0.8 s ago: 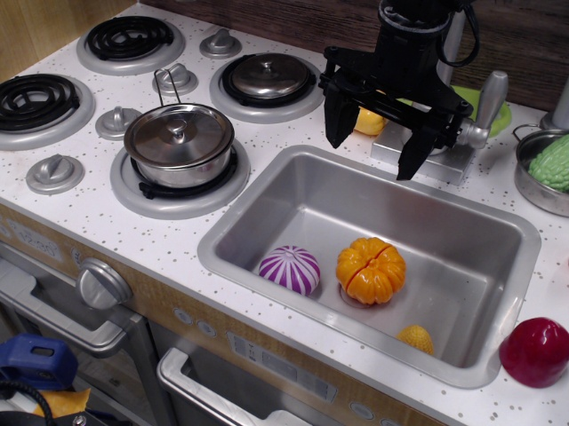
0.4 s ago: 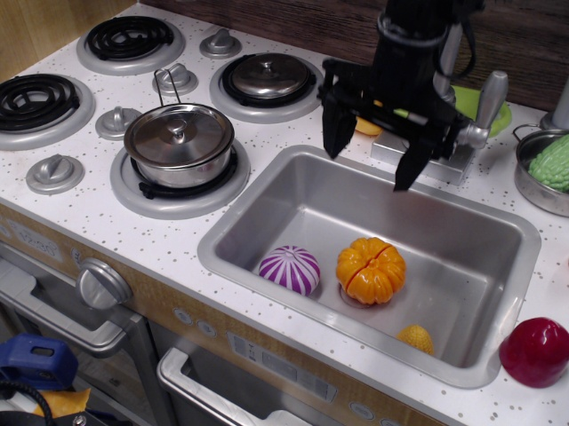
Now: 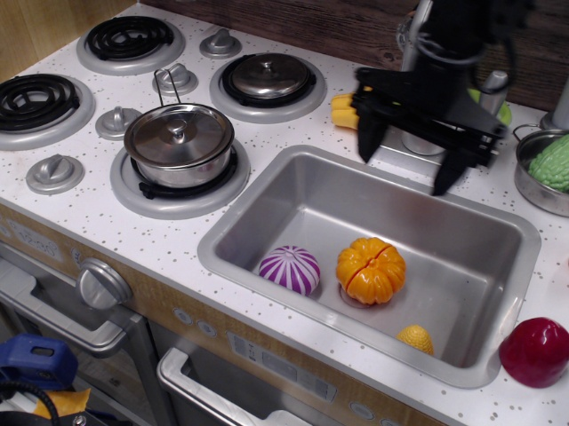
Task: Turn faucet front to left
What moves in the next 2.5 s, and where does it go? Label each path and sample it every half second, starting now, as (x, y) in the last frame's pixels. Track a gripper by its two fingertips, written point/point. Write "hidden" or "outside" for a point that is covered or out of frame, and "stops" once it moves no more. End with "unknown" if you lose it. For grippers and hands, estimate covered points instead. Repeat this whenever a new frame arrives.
silver faucet spout: (429, 37) (429, 37) (429, 37) (426, 31) (424, 25) (422, 19)
black robot gripper: (365, 162)/(437, 195) (409, 141)/(479, 174) (429, 110)/(494, 147) (403, 93)/(462, 131) (377, 77)/(429, 115) (350, 60)/(396, 98)

